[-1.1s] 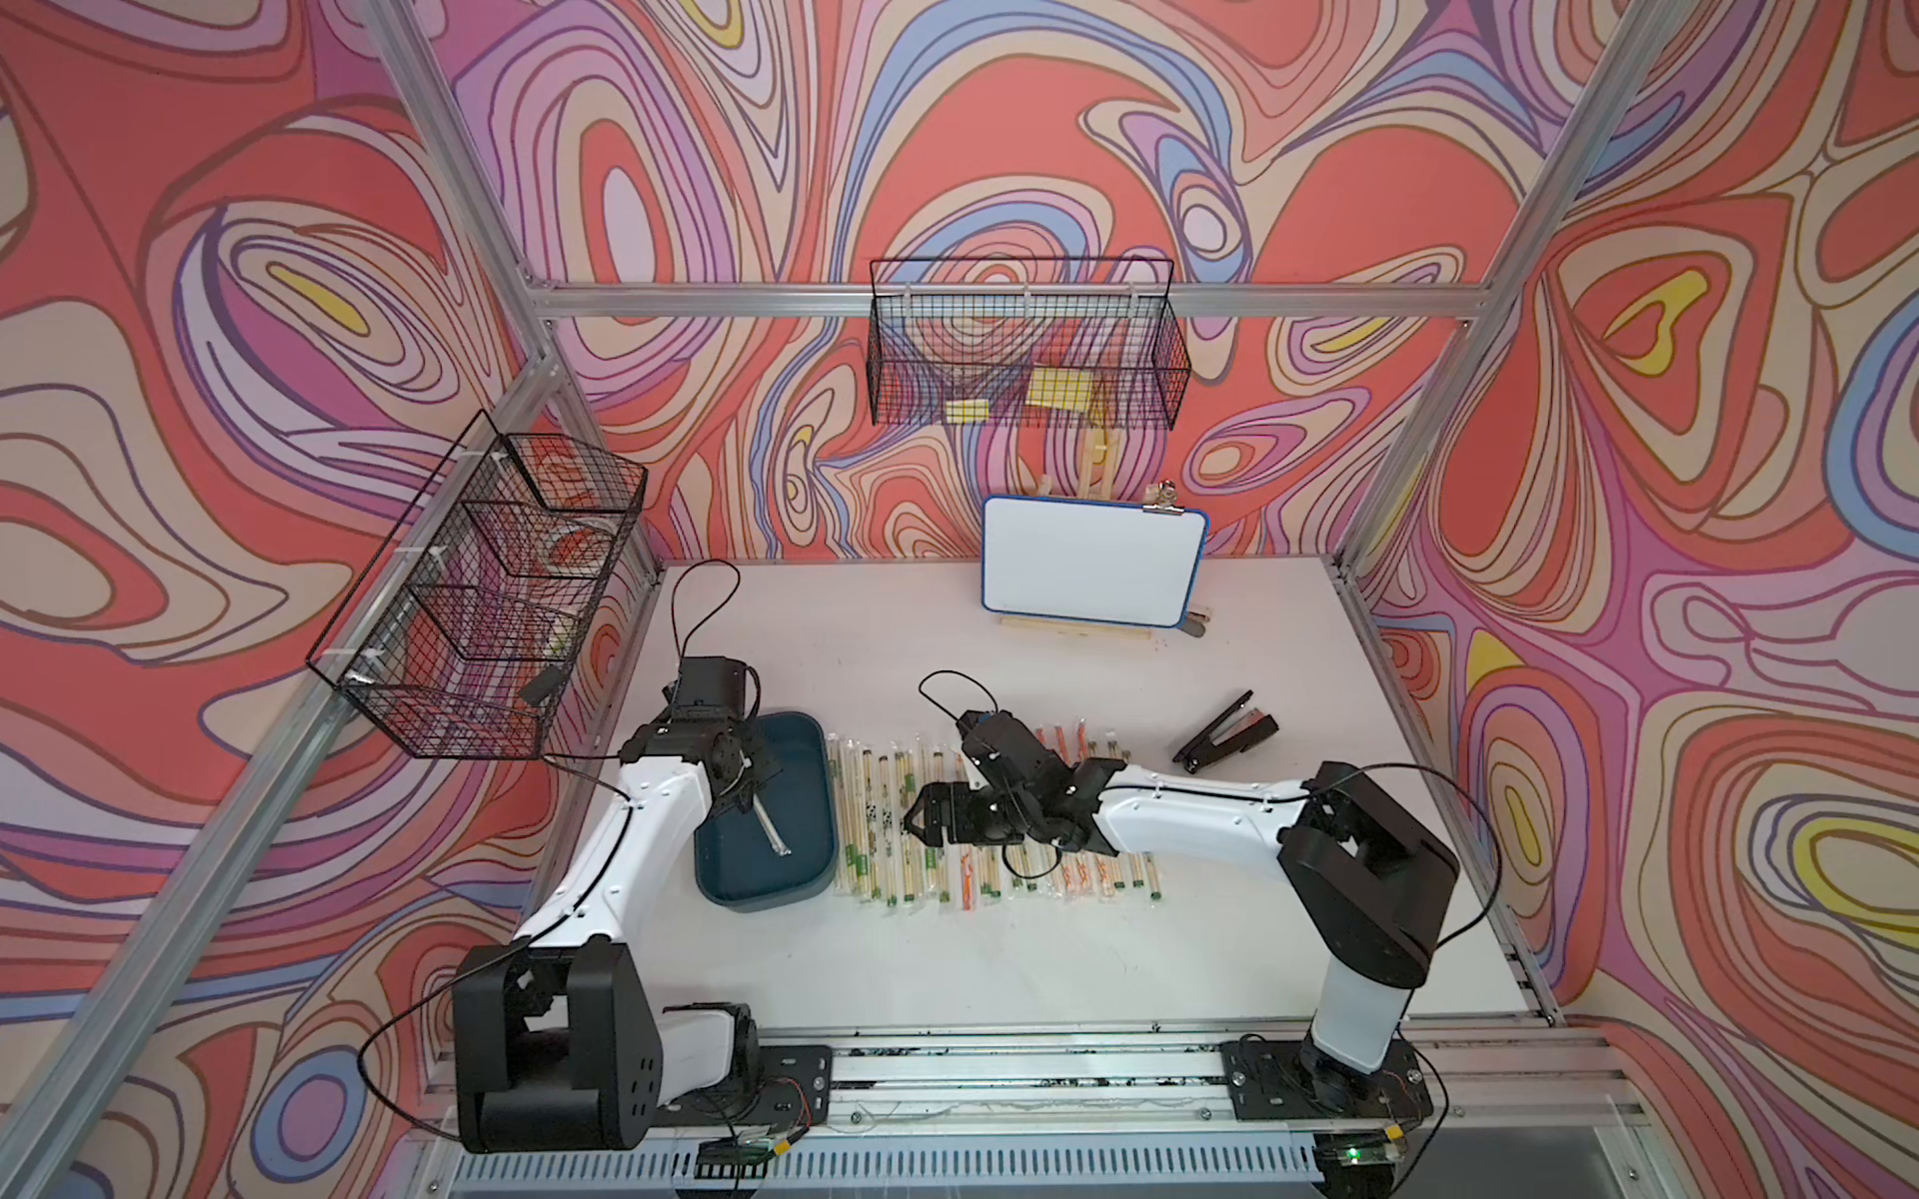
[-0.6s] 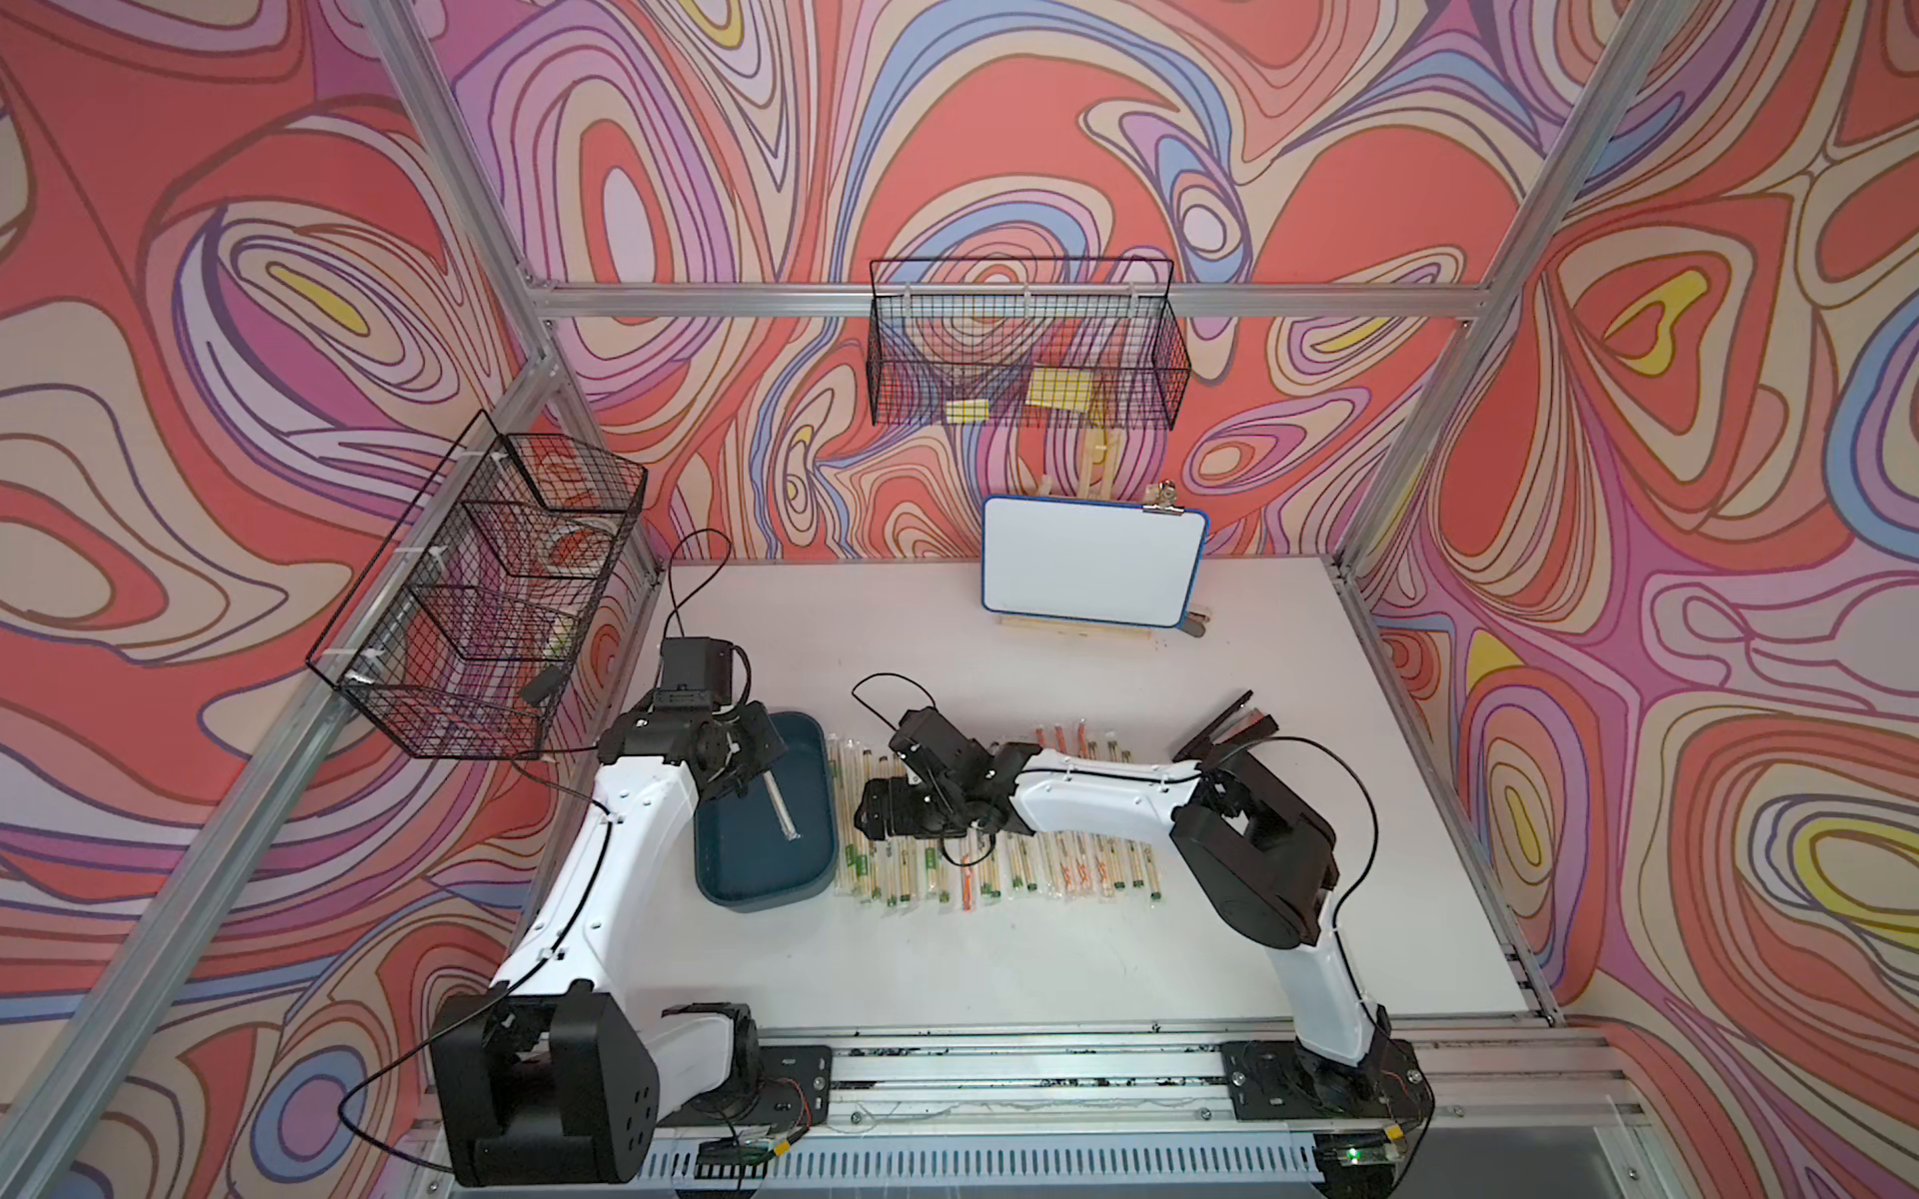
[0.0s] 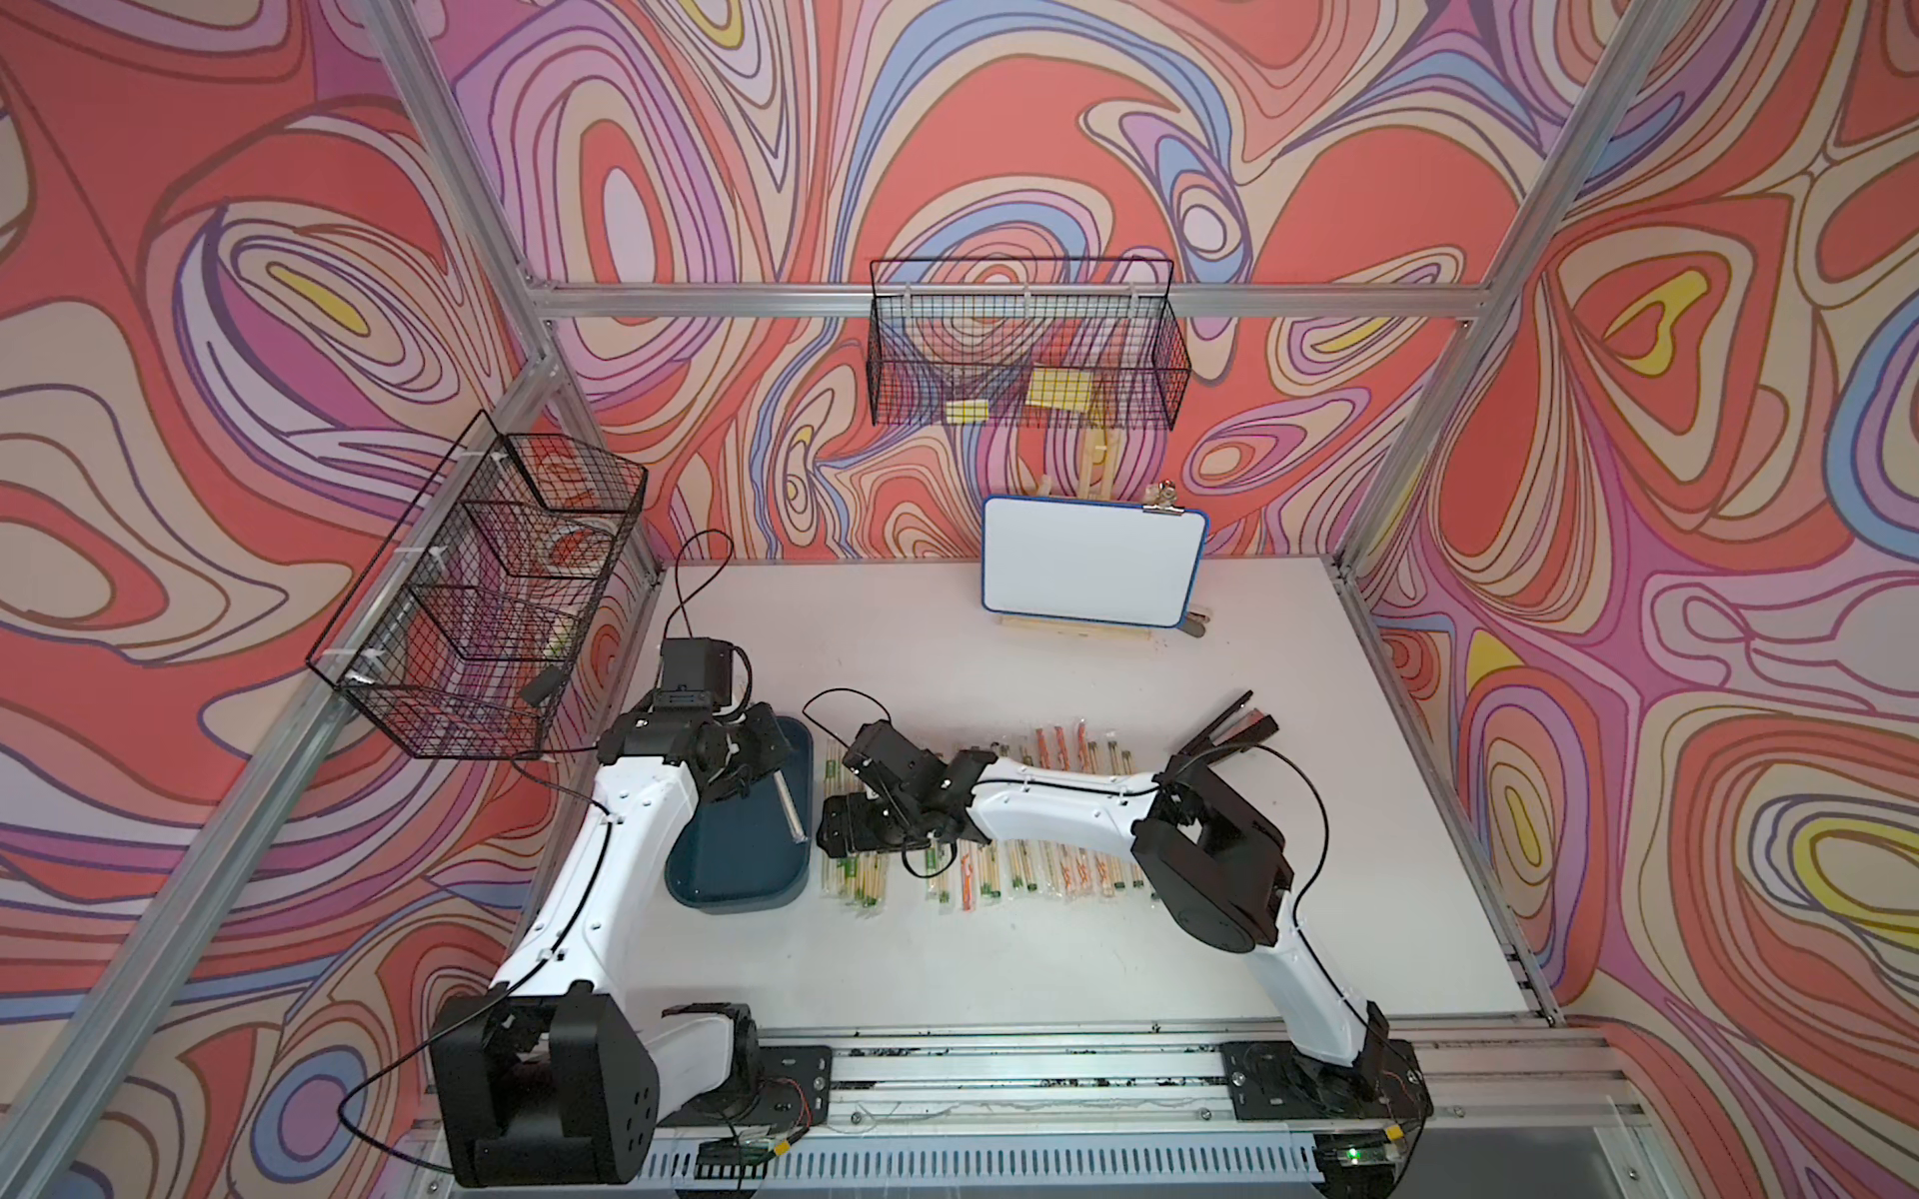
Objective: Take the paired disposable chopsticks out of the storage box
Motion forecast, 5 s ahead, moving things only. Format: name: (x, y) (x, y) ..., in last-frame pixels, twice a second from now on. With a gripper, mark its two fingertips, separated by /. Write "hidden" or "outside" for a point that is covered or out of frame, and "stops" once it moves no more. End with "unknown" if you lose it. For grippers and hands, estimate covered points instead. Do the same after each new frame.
wrapped disposable chopstick pair: (786, 797) (822, 800) (893, 809) (911, 817) stops
robot's left gripper: (771, 756)/(775, 753) (824, 753)/(828, 752) (899, 775)/(904, 775) (920, 792)/(923, 792) (917, 795)/(921, 795) (894, 793)/(940, 787) (839, 710)/(917, 702) (736, 722)/(819, 711) (689, 741)/(766, 721) (698, 749)/(771, 731) (731, 737)/(803, 731)
robot's right gripper: (818, 839)/(875, 836) (881, 793)/(940, 794) (992, 779)/(1050, 790) (1014, 777)/(1073, 790) (1021, 775)/(1080, 788) (1027, 775)/(1088, 788) (1044, 722)/(1116, 733) (1188, 629)/(1267, 652) (1249, 673)/(1324, 691) (1234, 690)/(1306, 700) (1204, 700)/(1271, 704)

